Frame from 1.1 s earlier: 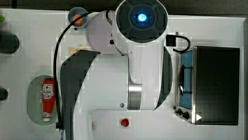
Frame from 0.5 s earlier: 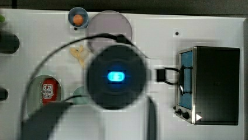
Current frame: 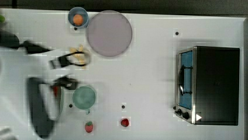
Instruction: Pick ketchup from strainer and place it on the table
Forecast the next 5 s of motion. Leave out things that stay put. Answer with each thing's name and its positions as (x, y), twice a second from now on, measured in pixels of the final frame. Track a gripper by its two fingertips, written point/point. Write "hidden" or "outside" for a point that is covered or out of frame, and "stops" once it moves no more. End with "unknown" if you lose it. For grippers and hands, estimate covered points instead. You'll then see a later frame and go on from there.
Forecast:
red ketchup bottle: (49, 99) (49, 99) (49, 99) hidden hidden hidden (39, 98) (34, 89) hidden hidden hidden
gripper: (71, 82)/(47, 73) (37, 97)/(14, 96) (40, 89)/(20, 90) (55, 91)/(38, 91) (58, 92)/(42, 91) (52, 91)/(40, 90) (39, 94)/(25, 91) (37, 84)/(22, 81) (86, 62)/(72, 57) (146, 63)/(134, 56) (150, 75)/(140, 68)

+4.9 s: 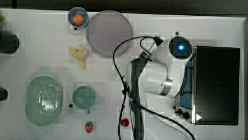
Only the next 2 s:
gripper: (154, 70)/(144, 63) (136, 82)/(125, 76) (138, 78)/(123, 70) (149, 68)/(132, 56) (155, 56)/(135, 36)

